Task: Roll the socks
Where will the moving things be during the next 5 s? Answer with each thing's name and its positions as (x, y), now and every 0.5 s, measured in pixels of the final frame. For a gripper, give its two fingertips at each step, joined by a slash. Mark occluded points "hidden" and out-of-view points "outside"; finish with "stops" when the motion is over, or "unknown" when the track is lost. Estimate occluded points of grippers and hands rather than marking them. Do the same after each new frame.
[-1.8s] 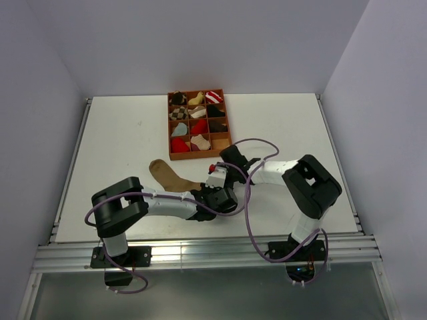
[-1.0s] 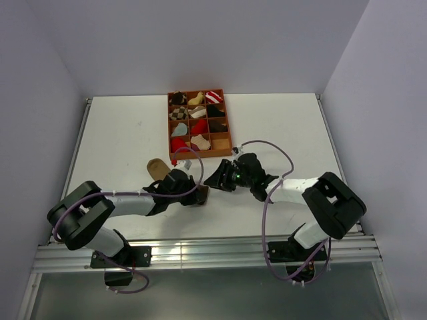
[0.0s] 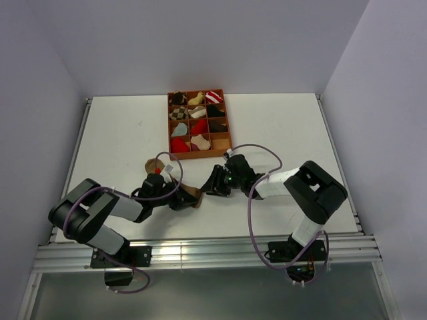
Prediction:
robot's left gripper: (197, 200)/(197, 200) (197, 199)/(197, 199) (197, 199)/(197, 199) (197, 199)/(197, 199) (194, 198)/(194, 198) (192, 199)/(192, 199) (192, 199)/(192, 199) (192, 199)/(192, 199) (183, 185)/(189, 181) (193, 192)/(203, 191) (198, 191)/(206, 192)
robot's right gripper: (200, 190)/(206, 192) (198, 192)/(203, 194) (196, 189)/(200, 190) (201, 188)/(201, 188) (195, 190)/(203, 192) (195, 194)/(201, 196) (191, 194)/(195, 195) (193, 194)/(194, 194) (199, 184)/(200, 185) (201, 187)/(201, 187) (200, 188)/(201, 189)

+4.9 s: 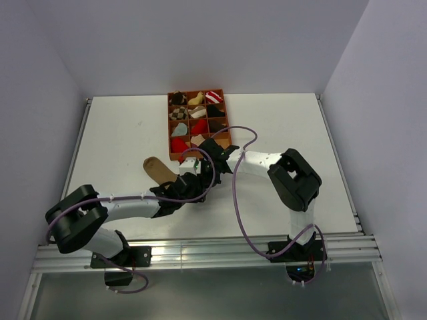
robot's left gripper: (197, 191)/(206, 191) (201, 193)/(201, 193) (197, 194)/(197, 194) (197, 196)/(197, 196) (196, 196)/(196, 196) (195, 196)/(195, 196) (186, 187)/(194, 183) (192, 189)/(203, 188) (195, 192)/(204, 192) (194, 190)/(204, 191) (198, 192)/(199, 193)

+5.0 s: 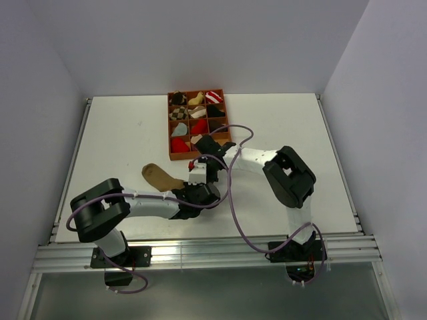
robot's left gripper: (199, 193)/(199, 193) (196, 194)/(196, 194) (192, 195)/(192, 195) (195, 194)/(195, 194) (194, 192)/(197, 190) (191, 187)/(202, 186) (197, 191)/(205, 191) (201, 191)/(201, 191) (190, 190)/(190, 190) (187, 188)/(187, 188) (184, 189)/(184, 189)
robot's right gripper: (197, 188)/(198, 188) (199, 184)/(207, 188) (196, 182)/(203, 185) (193, 188)/(198, 191) (197, 187)/(197, 187) (199, 186)/(199, 186) (201, 187)/(201, 187) (200, 187)/(200, 187) (193, 179)/(204, 184) (190, 182)/(198, 186) (185, 183)/(193, 186)

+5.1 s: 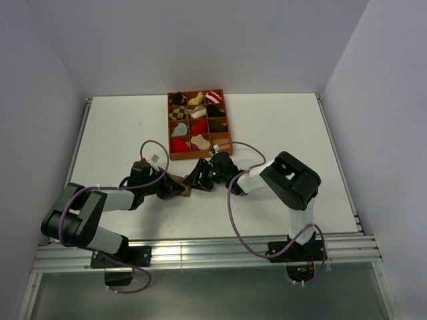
brown sock: (165, 180) (165, 180) (167, 182) (171, 183) (170, 183) (170, 184) (171, 184) (173, 183) stops
robot's left gripper: (184, 189)/(184, 189) (181, 190)/(184, 188) (172, 186)/(183, 183) (183, 193)/(195, 194) (188, 192)/(200, 196) (190, 194)/(194, 196) (194, 195)/(194, 195) (194, 192)/(194, 192) (189, 192)/(189, 192) (189, 193)/(189, 193) (184, 190)/(189, 187)
robot's right gripper: (184, 182)/(191, 186) (188, 184)/(188, 184) (189, 186)/(189, 186) (194, 189)/(194, 189) (193, 190)/(193, 190) (193, 190)/(193, 190) (192, 189)/(197, 191) (191, 181)/(200, 185) (191, 182)/(198, 186) (189, 185)/(193, 187) (193, 182)/(193, 182)

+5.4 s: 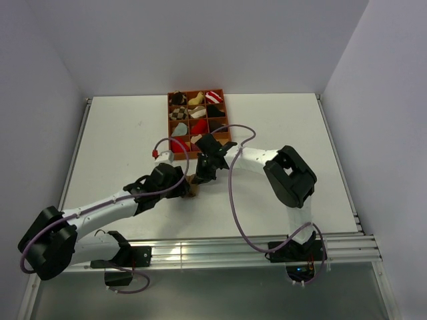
robot's left gripper: (178, 187)/(189, 186) (190, 185)/(201, 186) (194, 190)/(197, 191) (193, 191)/(193, 191) (185, 189)/(185, 189) (185, 189)/(185, 189) (187, 190)/(187, 190) (177, 190)/(185, 186) (177, 188)/(189, 187) (187, 188)/(201, 190) (190, 190)/(199, 192)
robot's right gripper: (195, 183)/(195, 183) (196, 185)/(196, 185) (196, 185)/(196, 185) (194, 184)/(200, 187) (193, 178)/(203, 183) (189, 182)/(198, 187) (185, 183)/(190, 186) (189, 185)/(189, 185) (195, 184)/(195, 184) stops

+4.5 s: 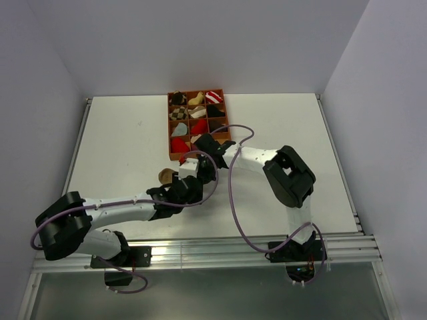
brown sock: (179, 183) (179, 183) (179, 181) (185, 180) (187, 180) (187, 178) (187, 179) (187, 181) stops
robot's left gripper: (187, 188)/(201, 190) (190, 190)/(199, 192) (196, 192)/(196, 192) (196, 191)/(196, 191) (193, 189)/(193, 189) (193, 188)/(193, 188) (190, 188)/(192, 187) (176, 189)/(192, 185) (189, 185)/(206, 188) (193, 190)/(208, 195) (196, 191)/(197, 191)
robot's right gripper: (196, 185)/(196, 185) (196, 186)/(196, 186) (194, 185)/(199, 187) (197, 180)/(206, 185) (200, 182)/(206, 187) (195, 180)/(201, 184) (195, 181)/(195, 181) (198, 184)/(198, 184) stops

